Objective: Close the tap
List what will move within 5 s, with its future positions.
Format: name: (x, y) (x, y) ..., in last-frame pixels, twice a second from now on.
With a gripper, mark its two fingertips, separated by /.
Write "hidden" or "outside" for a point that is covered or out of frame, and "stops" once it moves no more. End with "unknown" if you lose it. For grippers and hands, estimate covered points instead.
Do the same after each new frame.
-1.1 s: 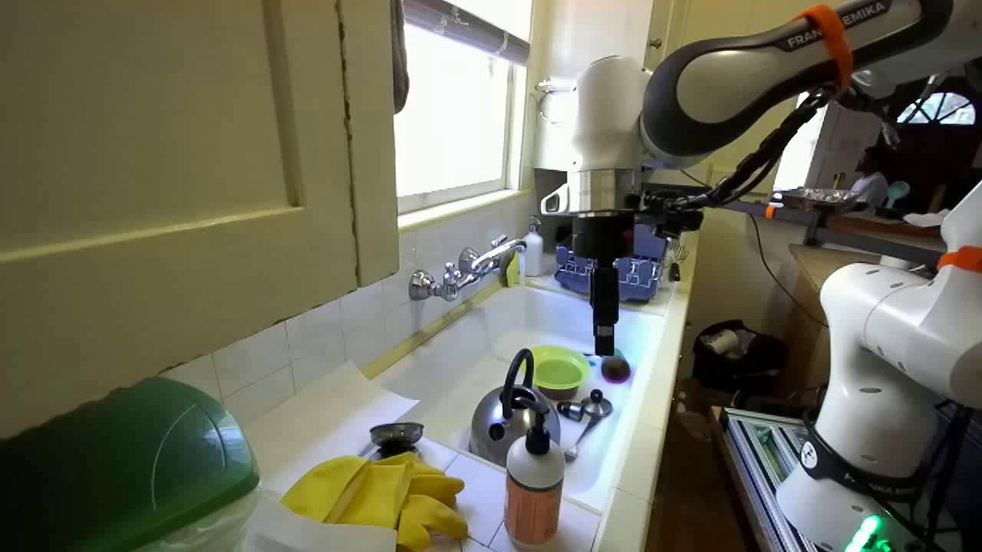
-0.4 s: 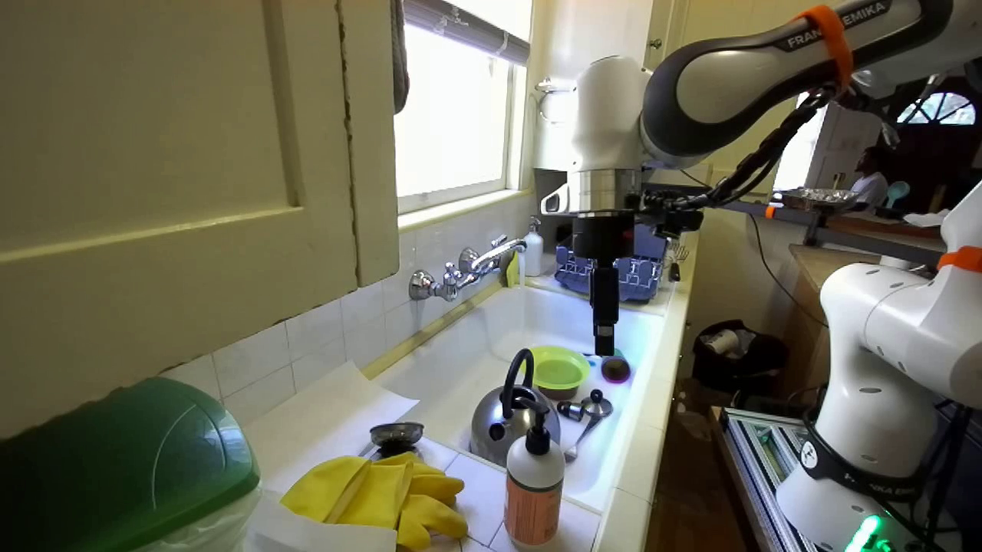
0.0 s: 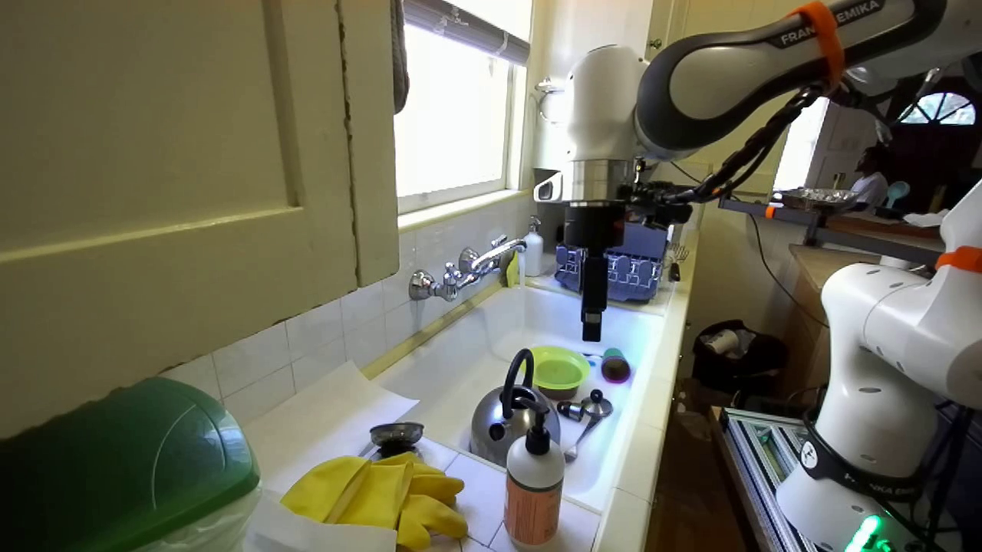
gripper: (589, 323)/(593, 341) (533, 277)/(545, 299) (489, 259)/(502, 280) (486, 258)/(498, 279) (485, 259)/(495, 275) (478, 268)/(481, 272) (469, 276)/(469, 276) (463, 279)/(463, 279) (453, 281)/(453, 281) (446, 281)/(445, 281) (440, 281)/(439, 281)

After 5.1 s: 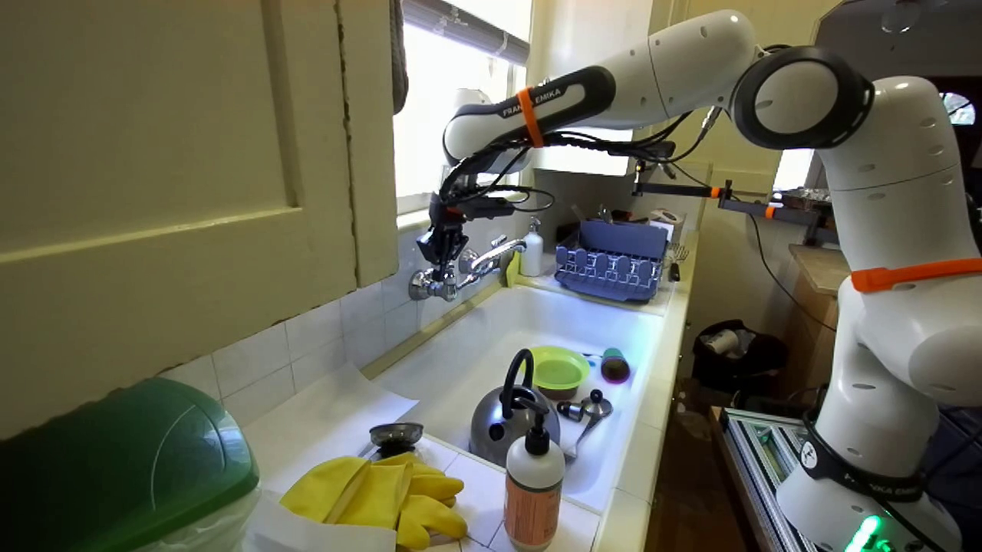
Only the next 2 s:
gripper: (439, 280)/(439, 280) (441, 280)/(441, 280) (475, 275)/(474, 276) (527, 249)/(519, 259) (554, 212)/(543, 224)

